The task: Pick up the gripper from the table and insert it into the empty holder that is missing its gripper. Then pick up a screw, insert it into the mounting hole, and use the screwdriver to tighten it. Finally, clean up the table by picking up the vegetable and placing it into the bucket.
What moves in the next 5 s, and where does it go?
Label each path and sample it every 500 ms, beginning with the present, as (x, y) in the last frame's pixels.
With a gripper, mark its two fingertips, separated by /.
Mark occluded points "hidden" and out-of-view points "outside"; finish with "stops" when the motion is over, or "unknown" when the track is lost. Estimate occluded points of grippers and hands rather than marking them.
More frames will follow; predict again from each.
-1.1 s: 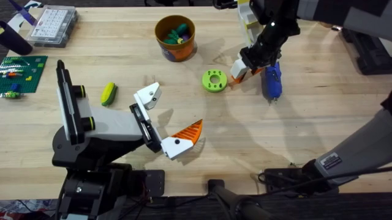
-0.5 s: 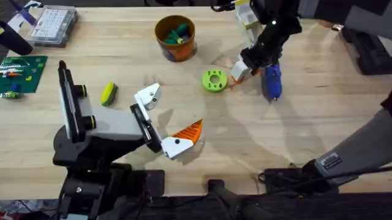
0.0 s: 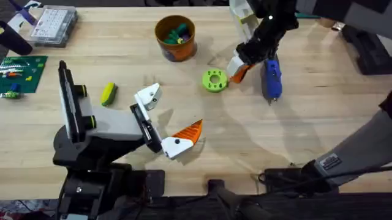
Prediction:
orange gripper finger piece: (238, 75) (238, 75) (238, 74) (238, 74) (244, 64) (240, 62) (245, 50) (249, 40) (242, 37) (227, 50) (213, 63)
robot's left gripper: (183, 92)/(202, 121) (183, 92)/(202, 121) (183, 92)/(202, 121) (183, 92)/(202, 121) (186, 95)/(203, 125) (191, 101)/(206, 136) stops
robot's right gripper: (234, 75)/(247, 68) (235, 76)/(247, 70) (241, 72)/(241, 72) (242, 72)/(242, 72) (248, 62)/(248, 62) (245, 60)/(245, 60) (252, 47)/(252, 47) (262, 39)/(262, 39) (248, 41)/(248, 41) (236, 37)/(236, 37) (225, 64)/(225, 64)

